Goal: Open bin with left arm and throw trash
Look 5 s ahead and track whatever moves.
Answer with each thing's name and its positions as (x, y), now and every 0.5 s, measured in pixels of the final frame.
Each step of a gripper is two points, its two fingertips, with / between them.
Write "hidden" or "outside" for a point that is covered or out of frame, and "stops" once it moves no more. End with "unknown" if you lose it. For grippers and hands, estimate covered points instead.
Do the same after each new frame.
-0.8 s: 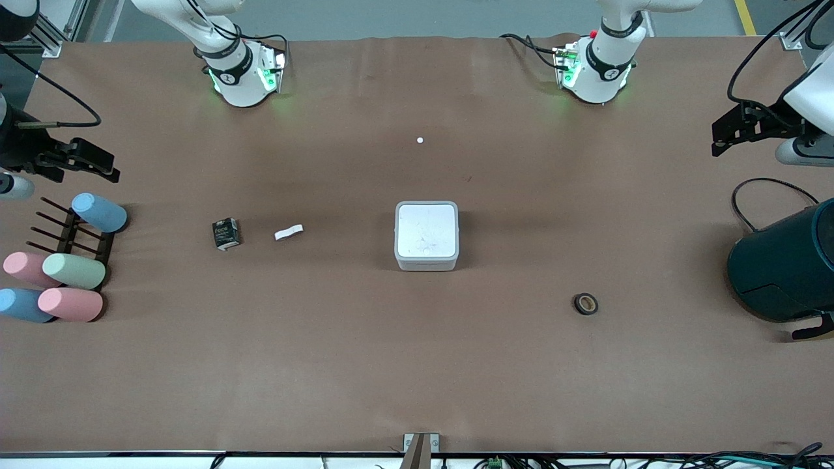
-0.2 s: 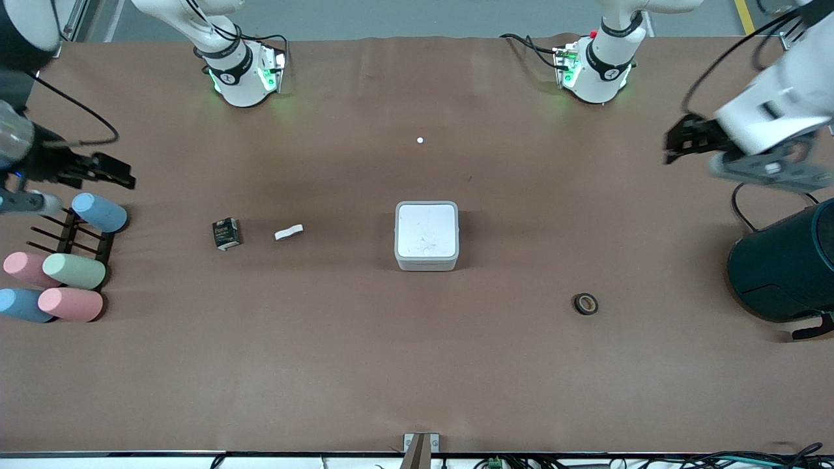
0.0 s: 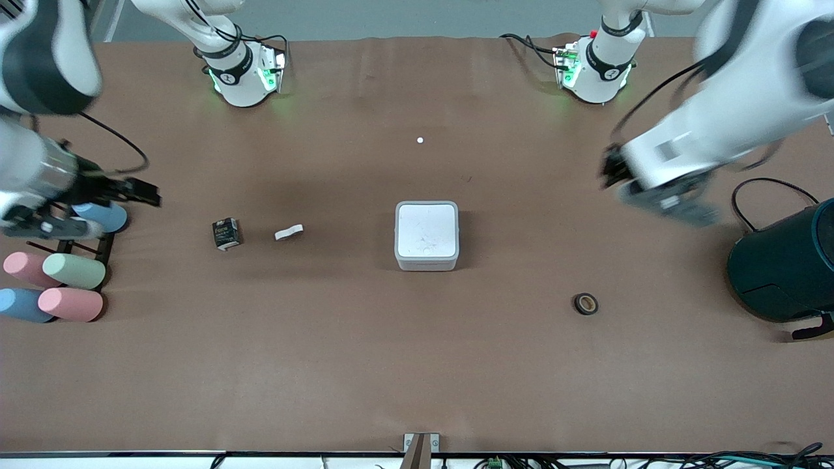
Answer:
small black packet: (227, 233) (227, 233) (227, 233) (227, 233) (227, 233) (288, 232) (359, 231) (407, 233) (416, 232) stops
robot's left gripper: (603, 186)/(629, 194) (449, 245)/(449, 245) (433, 249)/(433, 249) (435, 249)/(435, 250) (519, 257)/(522, 258) (589, 286)/(617, 295) (575, 290)/(610, 301) (575, 296)/(608, 307) (576, 299)/(598, 307) (569, 299)/(588, 306) (518, 268)/(538, 271)
robot's right gripper: (114, 204)/(159, 203) (196, 233)/(232, 229) (196, 236)/(230, 231) (208, 243)/(240, 237) (221, 236)/(237, 233) (216, 239)/(228, 239) (324, 232)/(337, 236) (400, 243)/(411, 246) (414, 230)/(425, 232) (402, 227)/(430, 233) (365, 226)/(401, 239)

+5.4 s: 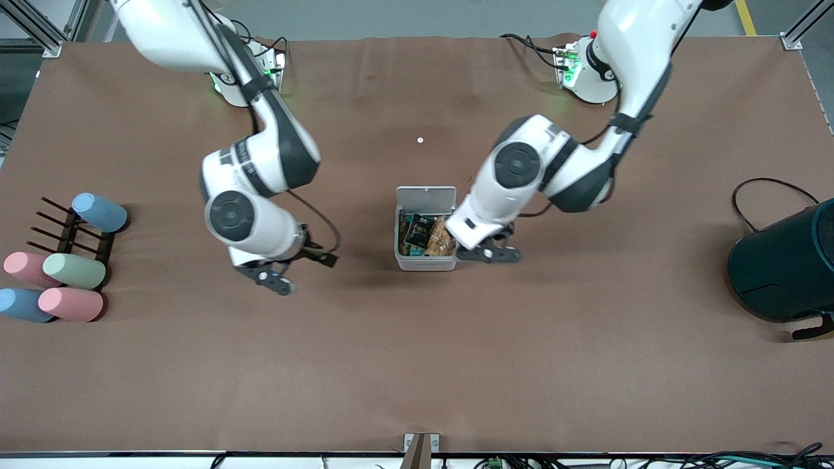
white paper scrap: hidden hidden (288, 232) (302, 231) (321, 231) (381, 226) (423, 228) (429, 233) (429, 238) stops
robot's left gripper: (461, 240)/(481, 241) (446, 236)/(464, 236) (438, 235)/(457, 235) (431, 236)/(466, 237) (466, 254)/(507, 249) (566, 252)/(612, 244) (686, 190)/(743, 190) (715, 161)/(774, 165) (738, 167)/(797, 169) stops
robot's right gripper: (298, 241)/(330, 258) (267, 224)/(294, 239) (273, 225)/(293, 238) (284, 234)/(289, 238) (302, 238)/(307, 243) (373, 226)/(379, 231) (426, 228)/(432, 231) (419, 230)/(431, 239) (414, 227)/(435, 243) (404, 233)/(426, 252) (265, 201)/(294, 223)

